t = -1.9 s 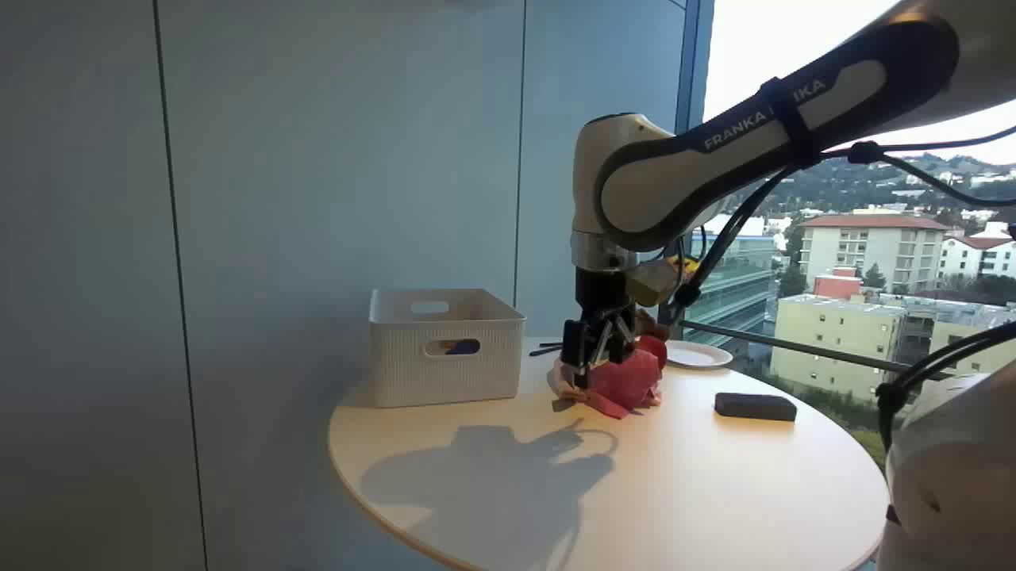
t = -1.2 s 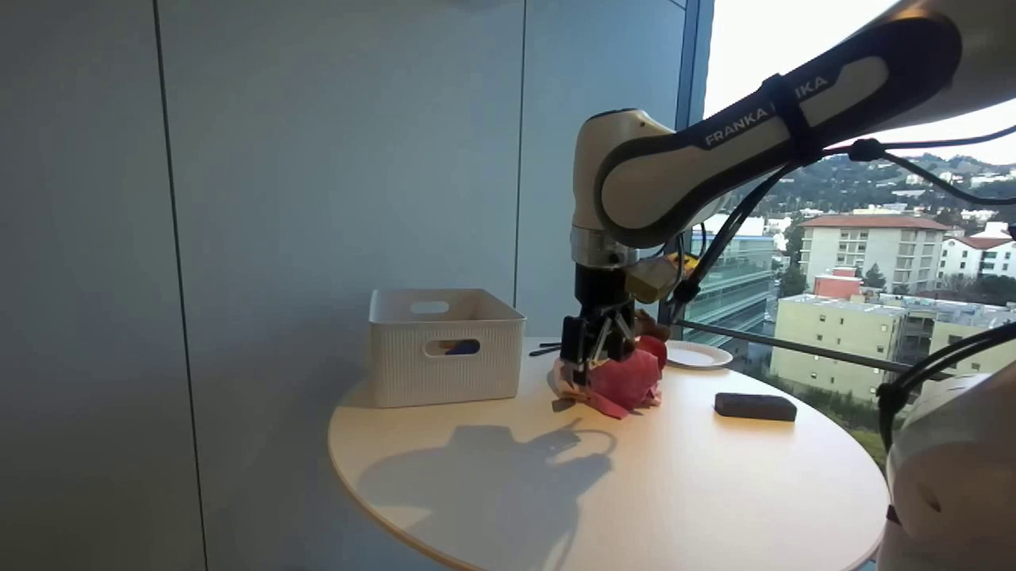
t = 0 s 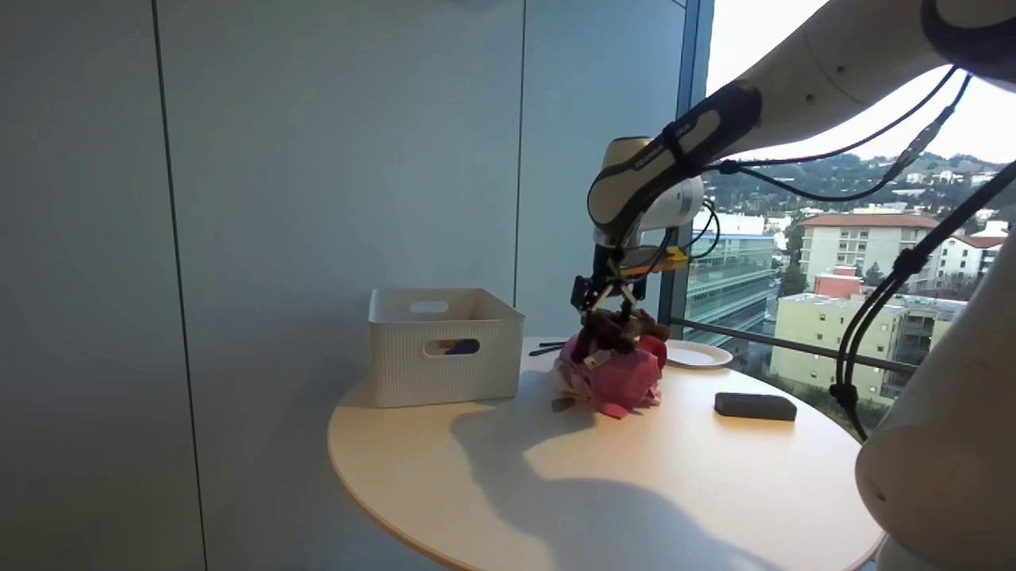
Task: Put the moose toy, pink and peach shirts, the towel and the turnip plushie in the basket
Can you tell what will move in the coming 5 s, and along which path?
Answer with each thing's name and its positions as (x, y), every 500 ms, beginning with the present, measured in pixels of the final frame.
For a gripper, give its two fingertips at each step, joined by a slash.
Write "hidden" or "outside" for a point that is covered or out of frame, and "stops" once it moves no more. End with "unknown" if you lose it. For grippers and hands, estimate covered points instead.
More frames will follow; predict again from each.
brown moose toy: (621, 333) (607, 339) (587, 307) (567, 272) (508, 283) (463, 316) (457, 349) stops
gripper: (624, 318)/(587, 325) (613, 338)/(589, 342) (600, 327)/(594, 328) (571, 256)/(567, 257) (492, 226)/(489, 227) (478, 292)/(472, 294) (492, 252)/(468, 261) (592, 228)/(554, 235) (643, 315)/(602, 319) (661, 371)/(620, 369) (641, 388)/(619, 381)

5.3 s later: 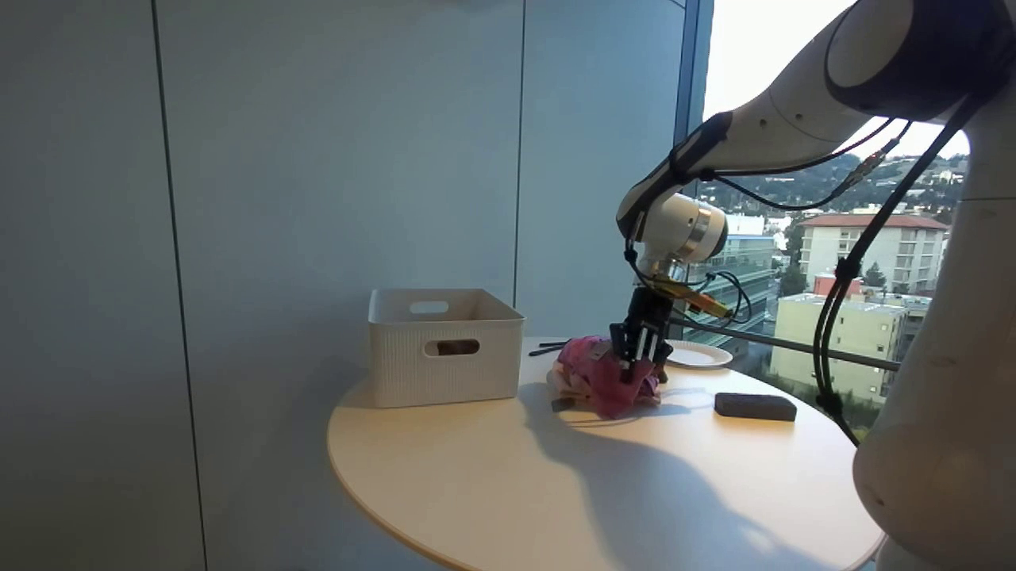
pink shirt: (611, 374) (614, 366) (613, 316) (558, 294) (503, 273) (456, 255) (422, 243) (454, 281) (471, 317) (466, 329) (463, 333)
red turnip plushie: (649, 357) (652, 360) (671, 385) stops
gripper: (635, 387)/(626, 384) (626, 365)/(623, 363) (613, 276)/(609, 275) (549, 215)/(545, 214) (475, 186)/(472, 187) (429, 160)/(427, 163) (419, 113)/(417, 116) (479, 202)/(476, 204) (485, 276)/(483, 278) (483, 324)/(480, 329) (500, 241)/(486, 256)

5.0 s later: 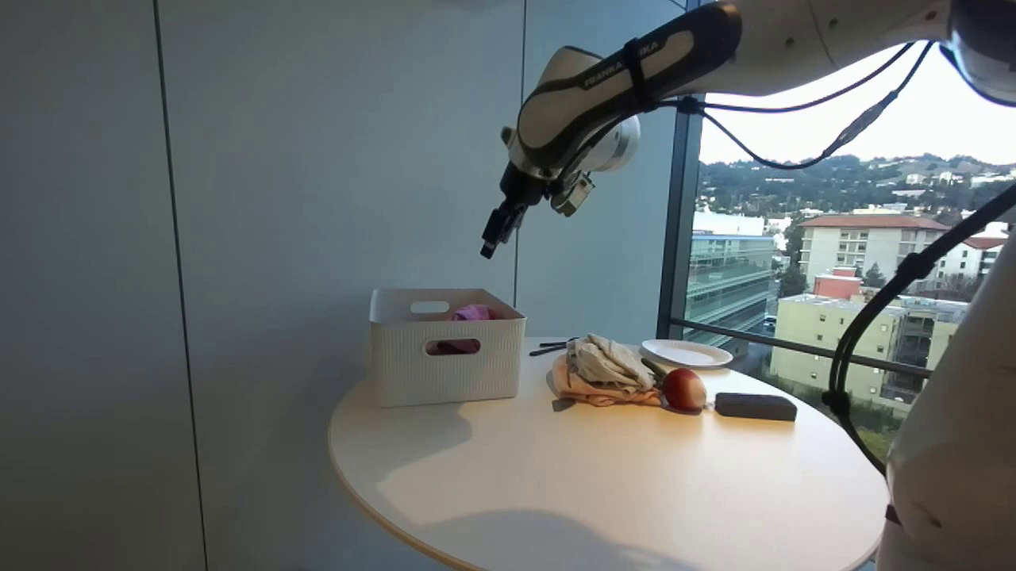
peach shirt: (600, 385) (600, 385) (600, 385) (600, 386) (603, 388) (599, 386) (593, 383) (588, 379) (568, 354) (540, 307) (484, 272)
white patterned towel: (606, 362) (606, 362) (606, 362) (606, 362) (606, 366) (602, 364) (596, 360) (591, 357) (581, 320) (554, 250) (481, 210)
gripper: (500, 241)/(486, 256) (581, 228)/(555, 240) (606, 316)/(575, 328) (627, 351)/(593, 363) (610, 366)/(576, 372) (599, 379)/(573, 383) (576, 373)/(569, 373) (568, 369)/(565, 369) (564, 299)/(561, 299) (556, 213)/(553, 214) (459, 160)/(456, 161)

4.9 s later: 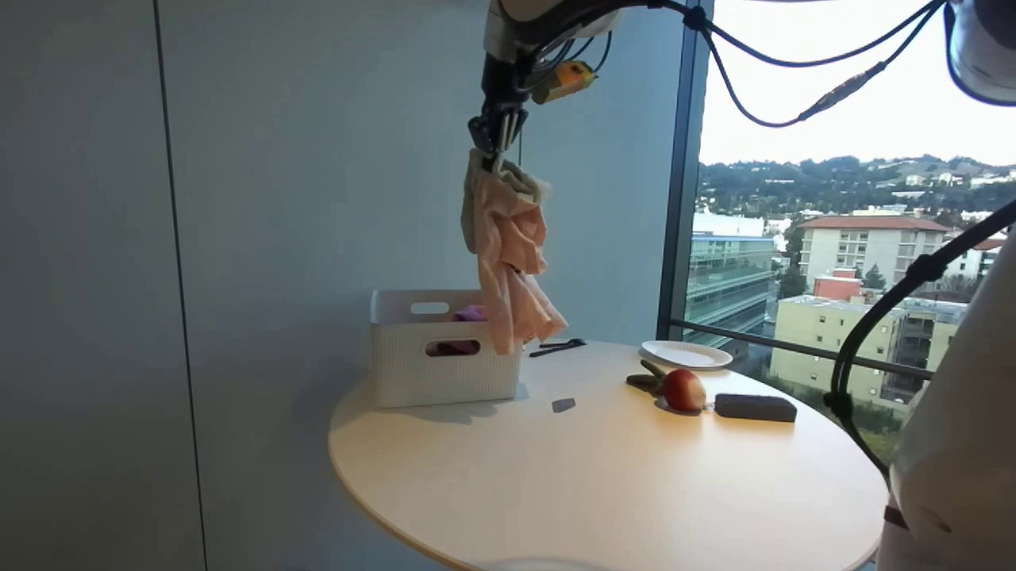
peach shirt: (511, 266) (411, 286) (443, 308) (453, 329) stops
white patterned towel: (500, 203) (429, 228) (472, 276) (474, 316) stops
gripper: (492, 166)/(489, 167) (416, 189)/(413, 191) (471, 254)/(469, 256) (471, 319)/(470, 321) (468, 293)/(459, 306) (495, 208)/(470, 225) (600, 216)/(568, 227) (666, 266)/(628, 273) (673, 290)/(632, 296) (669, 304)/(627, 310) (654, 327)/(613, 333)

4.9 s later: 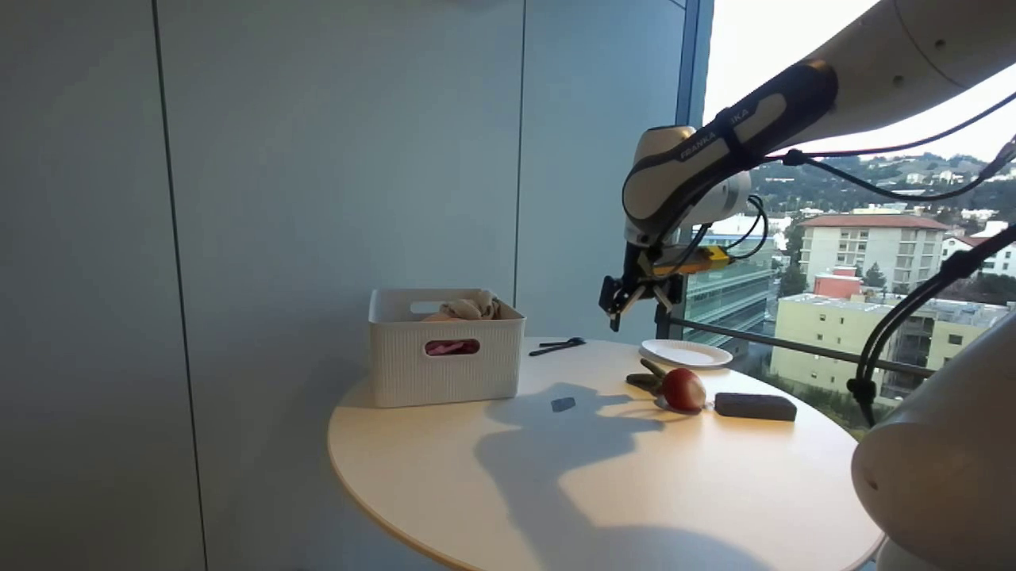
gripper: (656, 323)/(616, 330) (628, 344)/(590, 351) (632, 352)/(595, 361) (639, 345)/(603, 356) (627, 337)/(607, 343) (629, 342)/(602, 350) (603, 351)/(579, 355) (581, 344)/(550, 348) (589, 352)/(558, 356) (618, 322)/(585, 330) (679, 317)/(640, 331)

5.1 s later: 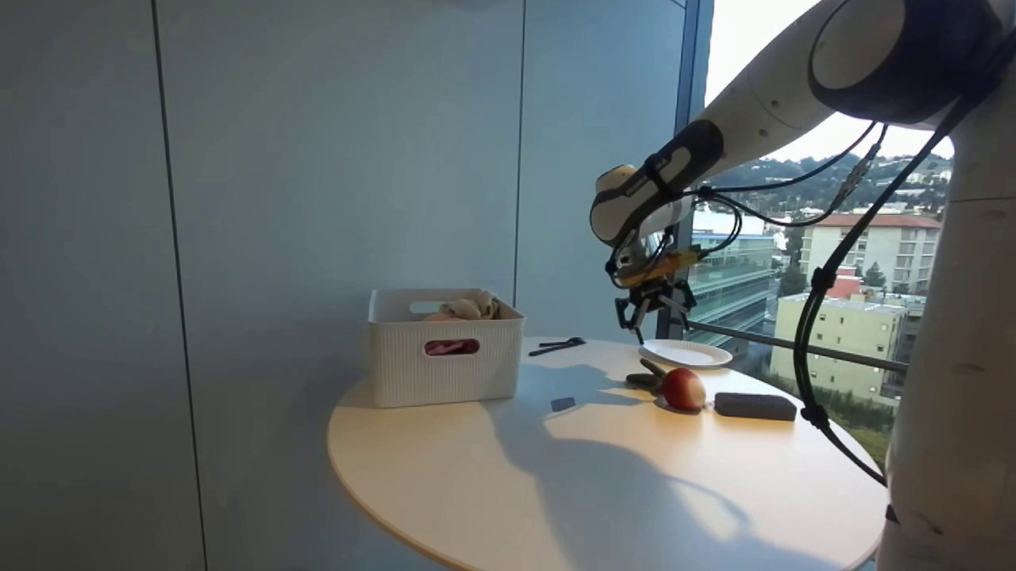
red turnip plushie: (673, 385) (673, 385) (673, 385) (667, 384) (655, 378) (623, 337) (572, 291) (482, 257) (447, 296) (434, 293) (443, 341)
gripper: (685, 328)/(644, 342) (712, 392)/(665, 400) (714, 402)/(670, 411) (697, 394)/(663, 407) (679, 401)/(668, 406) (639, 344)/(638, 344) (596, 297)/(595, 297) (494, 255)/(493, 256) (466, 311)/(463, 314) (453, 274)/(434, 290) (483, 235)/(453, 253)

